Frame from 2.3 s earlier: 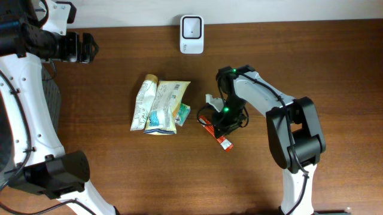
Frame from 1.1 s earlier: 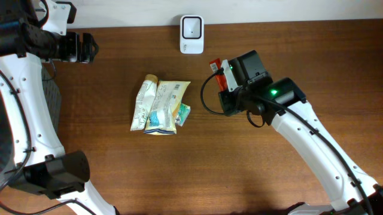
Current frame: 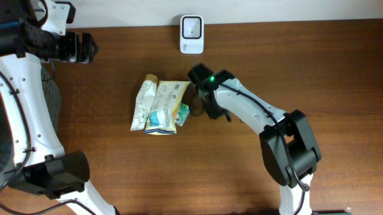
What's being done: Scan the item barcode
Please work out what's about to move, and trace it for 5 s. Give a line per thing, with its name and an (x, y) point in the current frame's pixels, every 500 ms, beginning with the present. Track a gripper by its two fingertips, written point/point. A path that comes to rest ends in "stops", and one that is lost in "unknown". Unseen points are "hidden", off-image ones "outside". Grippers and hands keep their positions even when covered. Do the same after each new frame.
red stick sachet: hidden (236, 105) (186, 54) (185, 38) (193, 53) (202, 68) (289, 103) (318, 123) stops
pale yellow pouch: (166, 107) (166, 107) (166, 107) (166, 107) (166, 107) (166, 107) (166, 107) (166, 107) (166, 107) (186, 104) (200, 100)
small teal tissue pack: (181, 113) (181, 113) (181, 113) (181, 113) (181, 113) (181, 113) (181, 113) (181, 113) hidden hidden (196, 113)
robot's right gripper: (218, 109)/(230, 103) (230, 102)/(234, 99) (182, 48)/(182, 48) (185, 34)/(185, 34) (186, 35)/(186, 35) (166, 24)/(166, 24) (297, 92)/(297, 92) (243, 82)/(269, 88) (154, 120)/(175, 118) (198, 113)/(199, 113) (222, 89)/(244, 85)

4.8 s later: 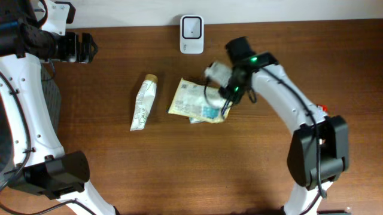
pale yellow pouch: (200, 102) (199, 97) (183, 91) (199, 100) (238, 100) (239, 104) (238, 102) (237, 101) (227, 94) (217, 92) (208, 67)
small teal tissue pack: (196, 113) (196, 112) (196, 113) (205, 119) (207, 120) (207, 121) (207, 121) (207, 121) (207, 122) (208, 132) (208, 132)
robot's right gripper: (221, 95)/(228, 86) (208, 93)/(225, 101) (192, 87)/(203, 91) (222, 97)/(222, 97) (253, 102)/(275, 99) (227, 98)/(227, 98) (244, 87)/(268, 93) (245, 100)/(264, 108) (237, 92)/(245, 95) (227, 80)/(227, 80) (224, 55)/(224, 55)

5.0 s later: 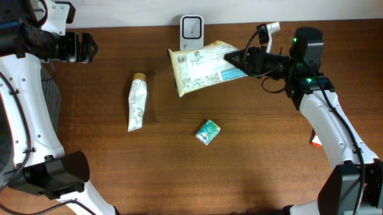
pale yellow pouch: (208, 67) (200, 65) (198, 27) (208, 11) (205, 10) (213, 9) (284, 60) (325, 99) (327, 108) stops
robot's right gripper: (224, 55)/(224, 55) (203, 70)/(203, 70) (195, 24)/(195, 24) (203, 6)/(203, 6) (202, 4)/(202, 4) (205, 3)/(205, 3) (296, 41)/(296, 40) (329, 81)/(353, 96) (218, 106)/(223, 106) (218, 130)/(218, 130) (226, 101)/(240, 102)

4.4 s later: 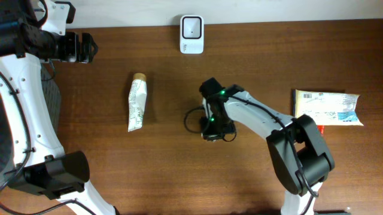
small teal tissue pack: hidden hidden (223, 115) (219, 79) (229, 47) hidden hidden hidden hidden (281, 119) (281, 119)
robot's right gripper: (208, 138)/(208, 138) (230, 95)/(246, 96) (226, 112)/(227, 112) (219, 78)/(219, 78) (236, 37)/(236, 37) outside (199, 19)/(199, 19) (193, 33)/(193, 33) (270, 83)/(270, 83) (233, 74)/(257, 80) (126, 94)/(150, 94)

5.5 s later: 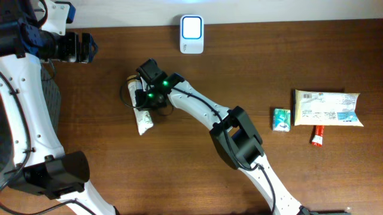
white tube with gold cap: (139, 105) (212, 44) (234, 30) (209, 27) (240, 62) (268, 94) (287, 111) (306, 128) stops
robot's right gripper: (138, 107)/(139, 107) (210, 46)/(210, 46) (227, 32)/(228, 32) (206, 22)/(206, 22) (193, 49)/(193, 48) (280, 100)/(280, 100) (290, 97)/(307, 100) (321, 151)/(372, 142) (307, 107)/(353, 102) (272, 127)/(304, 123) (270, 130)/(300, 127)

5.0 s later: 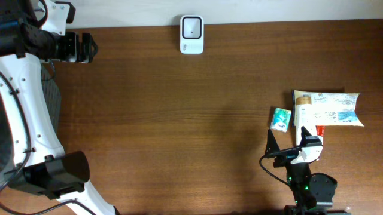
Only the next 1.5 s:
robot's left gripper: (63, 46)/(97, 48) (80, 93)/(113, 96) (102, 132)/(135, 140) (100, 133)/(133, 140)

